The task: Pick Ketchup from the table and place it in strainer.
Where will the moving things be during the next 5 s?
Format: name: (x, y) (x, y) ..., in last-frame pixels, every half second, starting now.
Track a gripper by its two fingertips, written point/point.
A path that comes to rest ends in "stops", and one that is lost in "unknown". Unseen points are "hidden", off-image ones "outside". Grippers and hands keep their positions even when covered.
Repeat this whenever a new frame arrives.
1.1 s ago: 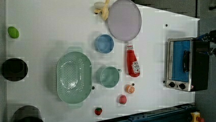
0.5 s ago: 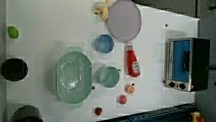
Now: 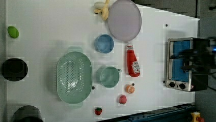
red ketchup bottle: (133, 62) (133, 62) (133, 62) (135, 62) (139, 62) (142, 62) (151, 57) (116, 66) (87, 73) (76, 76) (74, 77)
robot gripper: (170, 57)/(182, 68) (144, 65)/(155, 67) (137, 63)/(147, 64) (137, 64)/(145, 64) (138, 66)/(146, 66) (139, 68)/(146, 67) (147, 65)/(156, 66) (111, 76)/(119, 78) (82, 84)/(90, 87) (71, 86)/(79, 88) (76, 82)/(86, 85)

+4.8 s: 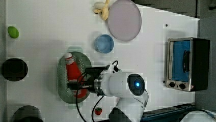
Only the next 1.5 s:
robot gripper: (68, 85)/(77, 87) (88, 76)/(98, 81) (127, 62)/(143, 70) (177, 47)/(187, 63)

